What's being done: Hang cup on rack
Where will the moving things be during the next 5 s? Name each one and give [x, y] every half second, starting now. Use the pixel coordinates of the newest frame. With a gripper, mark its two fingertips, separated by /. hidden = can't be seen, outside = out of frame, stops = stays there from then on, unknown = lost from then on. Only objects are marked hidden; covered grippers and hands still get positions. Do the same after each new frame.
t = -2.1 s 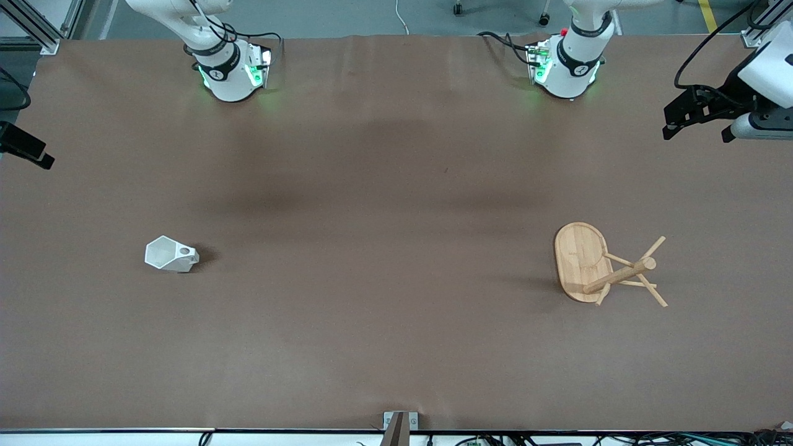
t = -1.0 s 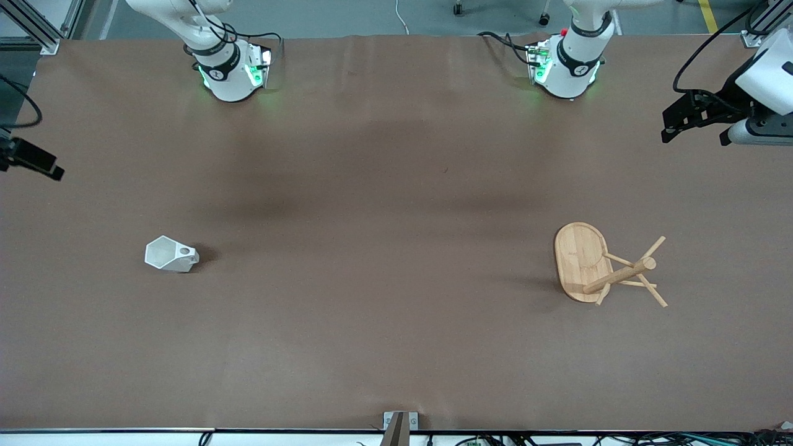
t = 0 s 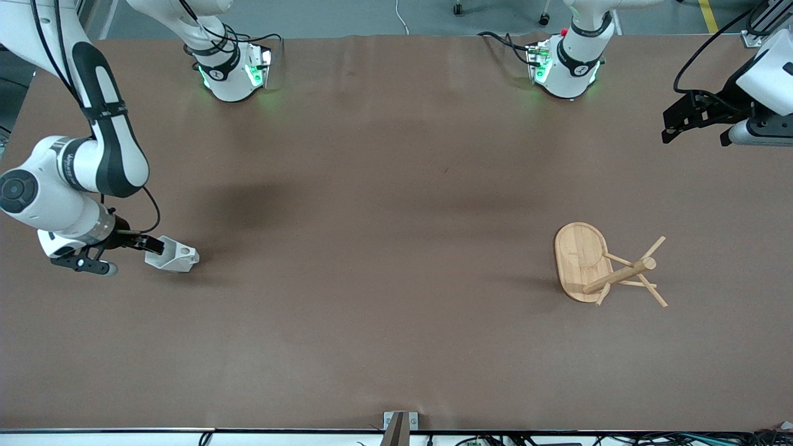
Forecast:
white faceted cup: [170, 254] [170, 254] [170, 254] [174, 251] [188, 239] [265, 211] [338, 177] [376, 155] [386, 148] stops
robot's left gripper: [665, 139]/[719, 142] [664, 137]/[718, 139] [663, 135]/[717, 138] [638, 135]/[692, 141] [579, 121]/[631, 136] [471, 114]/[513, 142] [421, 119]/[449, 155] [381, 111]/[406, 147] [382, 116]/[406, 151] [385, 124]/[409, 158] [388, 130]/[407, 159]
robot's right gripper: [123, 243]/[156, 250] [135, 245]/[164, 252] [153, 248]/[163, 251] [155, 251]/[158, 252] [167, 245]/[169, 244] [256, 218]/[258, 217] [338, 181]/[339, 180] [373, 161]/[373, 160] [381, 153]/[382, 153] [386, 148]/[387, 148] [386, 147]/[387, 147]

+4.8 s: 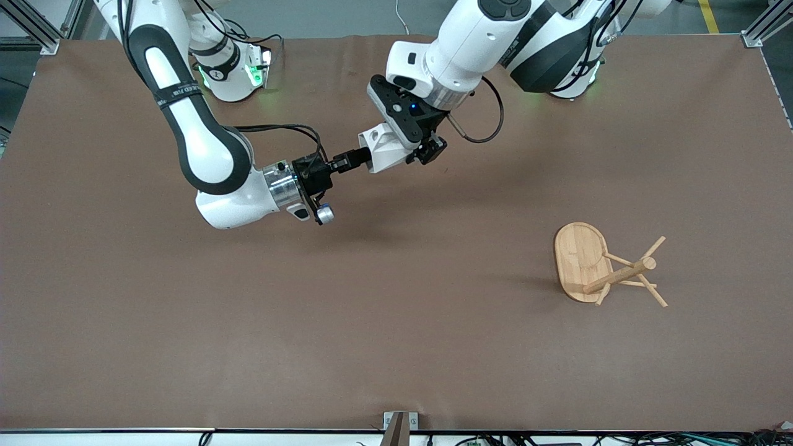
white faceted cup: [389, 146] [389, 147] [389, 151] [392, 157] [410, 178] [454, 212] [486, 225] [527, 237] [544, 236] [562, 240] [580, 243]
robot's left gripper: [386, 128]/[408, 160] [388, 130]/[407, 159] [390, 132]/[408, 161] [392, 135]/[412, 164] [405, 154]/[432, 177] [441, 188]/[474, 202] [470, 208]/[503, 214] [509, 224]/[539, 224] [526, 221]/[555, 223] [551, 227]/[581, 231] [564, 229]/[593, 234]
robot's right gripper: [387, 146]/[387, 146] [386, 147]/[387, 147] [366, 158]/[372, 158] [269, 203]/[282, 213] [134, 225]/[161, 237] [37, 196]/[79, 209] [4, 143]/[51, 154] stops

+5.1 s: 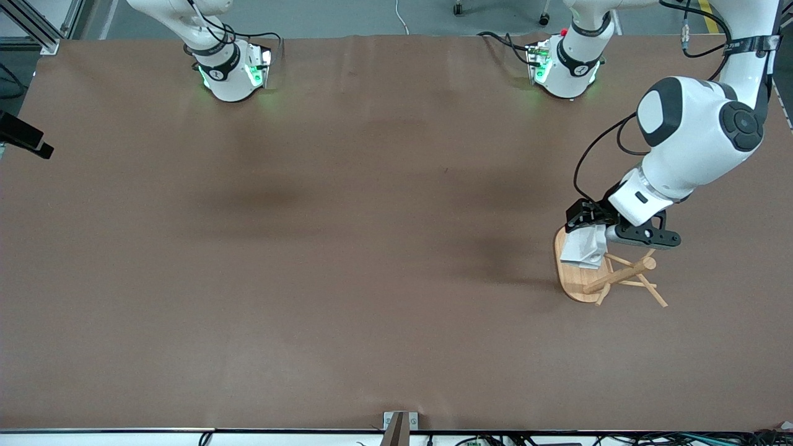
white faceted cup: [585, 244] [593, 245] [598, 247] [602, 250] [600, 253] [599, 254] [610, 279] stops
robot's left gripper: [568, 230]/[597, 235] [577, 231]/[606, 235] [582, 232]/[610, 236] [584, 234]/[613, 238] [582, 238]/[610, 241] [581, 240]/[608, 244] [579, 240]/[612, 244] [585, 232]/[621, 236] [626, 194]/[673, 201] [667, 159]/[721, 164] [678, 139]/[733, 141]

